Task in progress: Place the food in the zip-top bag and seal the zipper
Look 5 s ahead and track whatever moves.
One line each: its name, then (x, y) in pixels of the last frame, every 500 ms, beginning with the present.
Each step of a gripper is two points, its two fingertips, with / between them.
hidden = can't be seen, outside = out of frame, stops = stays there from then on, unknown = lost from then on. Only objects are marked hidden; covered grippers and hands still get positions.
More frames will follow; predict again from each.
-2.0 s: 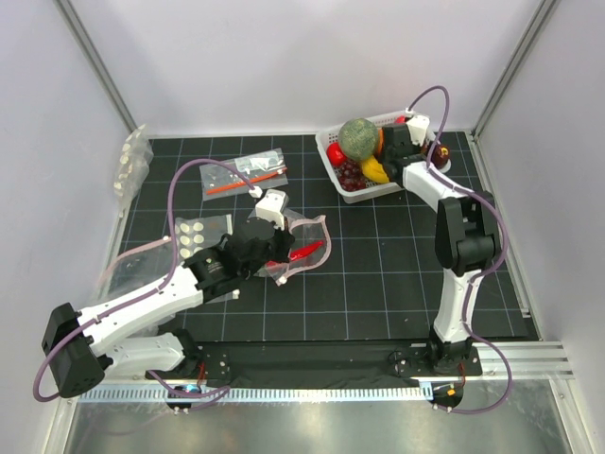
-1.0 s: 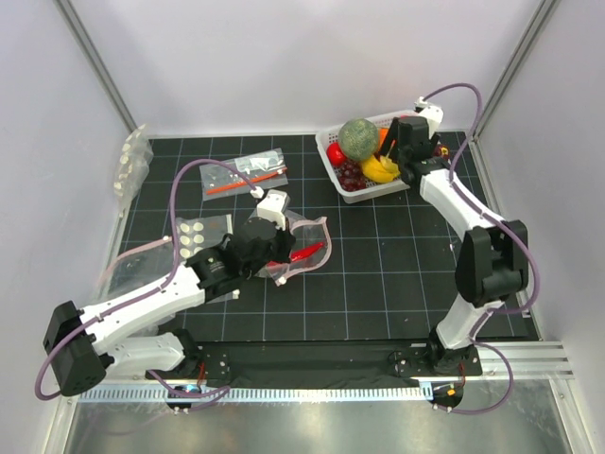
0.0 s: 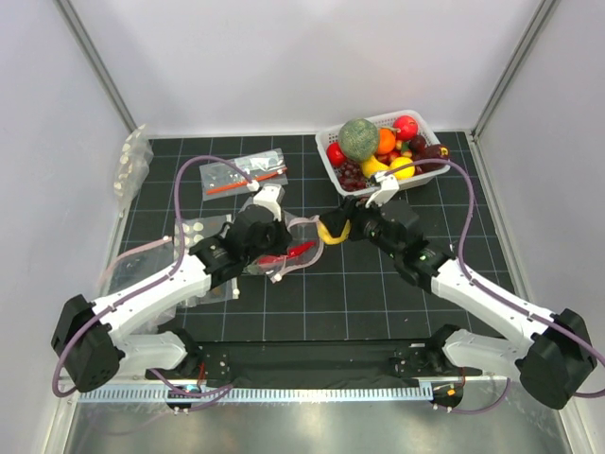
clear zip-top bag with pink zipper: (280, 246) (283, 247) (295, 253) (283, 248) (275, 245) (284, 242) (290, 239) (268, 241) (262, 243) stops
tan-yellow potato: (334, 230) (313, 239) (318, 235) (289, 241) (268, 247) (277, 241) (281, 235) (258, 240) (253, 245) stops
red chili pepper: (287, 253) (298, 256) (318, 259) (303, 248) (293, 240) (301, 242) (304, 240) (282, 232) (276, 232) (278, 233) (281, 235)
green leafy vegetable: (253, 263) (259, 263) (277, 271) (263, 271) (254, 270) (272, 267) (283, 265) (253, 267) (246, 270) stops
pale pink food piece: hidden hidden (296, 257) hidden (273, 249) (287, 242) (294, 234) (269, 238) (263, 239) (265, 240) (267, 241)
robot's left gripper: (290, 236)/(290, 236) (290, 233)/(290, 233) (309, 239)/(310, 239) (293, 230)/(293, 230) (272, 223)/(273, 223) (273, 224)/(273, 224) (271, 225)/(272, 225) (251, 219)/(251, 219) (257, 222)/(257, 222) (261, 224)/(261, 224) (264, 225)/(264, 225)
robot's right gripper: (322, 216)/(343, 214) (294, 235)/(312, 226) (308, 225)/(329, 219) (312, 225)/(337, 221) (311, 216)/(331, 213) (314, 226)/(314, 226) (316, 217)/(342, 209) (352, 186)/(384, 187) (377, 157)/(408, 166) (385, 158)/(414, 162) (395, 159)/(409, 161)

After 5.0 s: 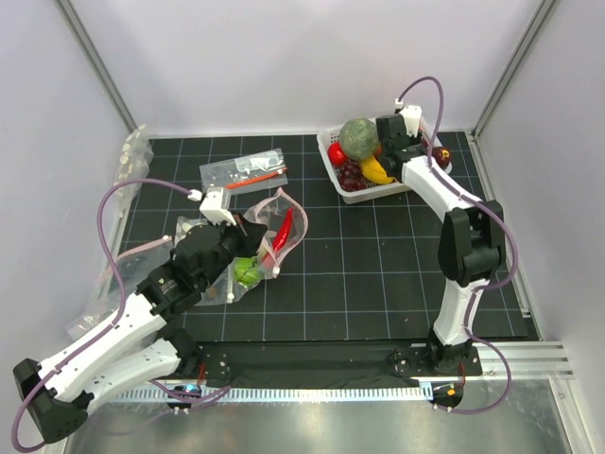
clear zip-top bag with pink zipper: (265, 245) (266, 245) (266, 245) (267, 246) (268, 246) (267, 247) (272, 247) (290, 242) (312, 233) (324, 225) (326, 229)
tan-yellow potato: (256, 247) (257, 247) (257, 247) (258, 248) (259, 248) hidden hidden hidden (294, 230) (306, 224) (310, 228)
yellow lemon: hidden hidden hidden (388, 167) (356, 191) (296, 233) (286, 255) (300, 252) (320, 246) (333, 241) (332, 246)
red chili pepper: (281, 236) (282, 236) (283, 236) (284, 237) (286, 237) (283, 243) (286, 233) (299, 226) (317, 219) (333, 216) (333, 223)
green leafy vegetable: (247, 270) (248, 270) (248, 270) (249, 270) (249, 270) (248, 272) (252, 273) (272, 270) (296, 262) (311, 249) (311, 257)
robot's left gripper: (264, 225)/(265, 225) (266, 226)/(266, 226) (267, 226)/(267, 226) (269, 227)/(270, 227) (270, 228)/(271, 228) (276, 232)/(276, 232) (271, 231)/(271, 231) (271, 230)/(271, 230) (296, 237)/(315, 251) (323, 262)/(337, 291) (328, 257)/(329, 258)
robot's right gripper: (395, 156)/(409, 159) (387, 167)/(416, 171) (393, 168)/(416, 173) (379, 161)/(405, 169) (343, 194)/(367, 191) (279, 237)/(304, 220) (301, 213)/(328, 204) (309, 226)/(313, 225) (340, 204)/(340, 204) (346, 206)/(346, 206) (346, 208)/(346, 208)

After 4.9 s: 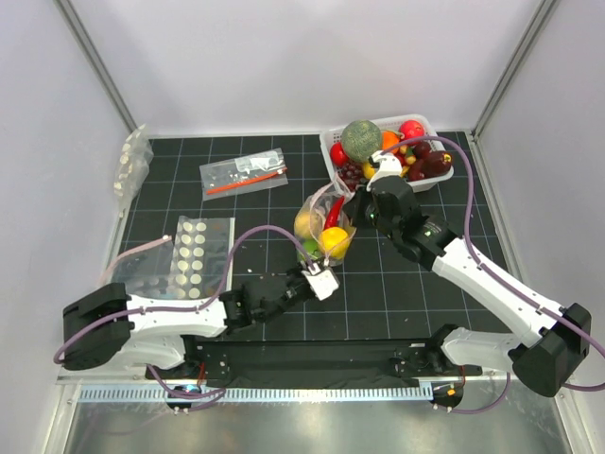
clear zip-top bag with pink zipper: (325, 224) (327, 242) (324, 264) (322, 283) (321, 283) (320, 286) (314, 294) (307, 302) (307, 304) (300, 303) (276, 291)
tan-yellow potato: (307, 224) (317, 239) (318, 264) (319, 285) (317, 286) (316, 290) (313, 296) (309, 302) (310, 301) (304, 299) (285, 288)
yellow lemon: (334, 242) (328, 259) (328, 282) (328, 302) (327, 303) (326, 303) (315, 307) (302, 310) (303, 312) (294, 313) (266, 301)
red chili pepper: (333, 216) (332, 247) (321, 276) (313, 300) (311, 299) (309, 298) (301, 295) (293, 293) (291, 295) (287, 294) (270, 282)
green leafy vegetable: (311, 250) (309, 281) (311, 304) (312, 323) (310, 324) (308, 324) (295, 320) (282, 316) (282, 318) (275, 316) (254, 304)
pale pink food piece: hidden hidden hidden hidden hidden hidden hidden (324, 317) (326, 319) (319, 320) (295, 317)
robot's left gripper: (326, 258)/(329, 264) (320, 252)/(320, 252) (309, 283)/(309, 283) (303, 297)/(303, 297) (300, 296)/(300, 296) (296, 292)/(297, 292) (283, 268)/(294, 291) (283, 273)/(287, 283) (291, 279)/(291, 280) (277, 273)/(277, 273) (235, 253)/(235, 253)
robot's right gripper: (345, 208)/(345, 208) (349, 204)/(366, 203) (335, 233)/(347, 213) (306, 281)/(305, 257) (296, 295)/(290, 269) (291, 283)/(291, 282) (280, 277)/(280, 276) (278, 273)/(278, 271) (282, 276)/(282, 274) (285, 274)/(285, 273) (294, 271)/(294, 269)

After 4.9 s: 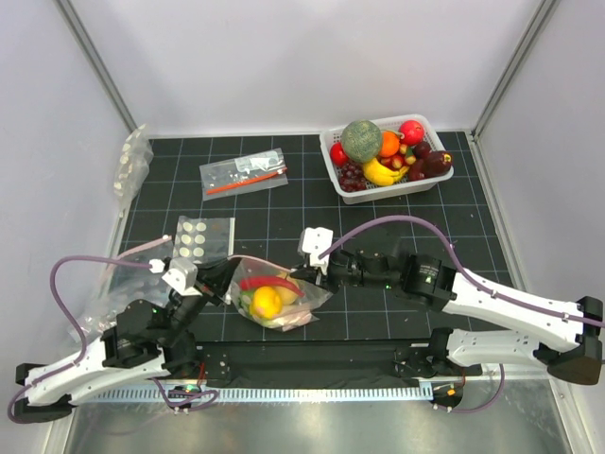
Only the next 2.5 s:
clear zip-top bag with pink zipper: (276, 292) (273, 281) (275, 282) (280, 276) (281, 262) (281, 258)
tan-yellow potato: (285, 289) (285, 276) (284, 277) (279, 277) (277, 272) (277, 270)
yellow lemon: (267, 302) (264, 291) (264, 293) (263, 285) (262, 277) (262, 275)
red chili pepper: (270, 283) (268, 272) (268, 273) (271, 265) (271, 258) (270, 256)
green leafy vegetable: (254, 305) (255, 299) (253, 299) (249, 295) (246, 287) (245, 285)
pale pink food piece: (295, 319) (296, 304) (295, 305) (287, 302) (283, 300) (283, 299)
robot's left gripper: (239, 254)/(239, 254) (217, 248)/(217, 248) (224, 249)/(224, 249) (254, 248)/(254, 249) (232, 229)/(267, 237) (180, 240)/(206, 235)
robot's right gripper: (292, 271)/(292, 269) (325, 265)/(325, 263) (328, 275)/(343, 250) (321, 242)/(355, 226) (330, 226)/(368, 218) (399, 221)/(433, 225)

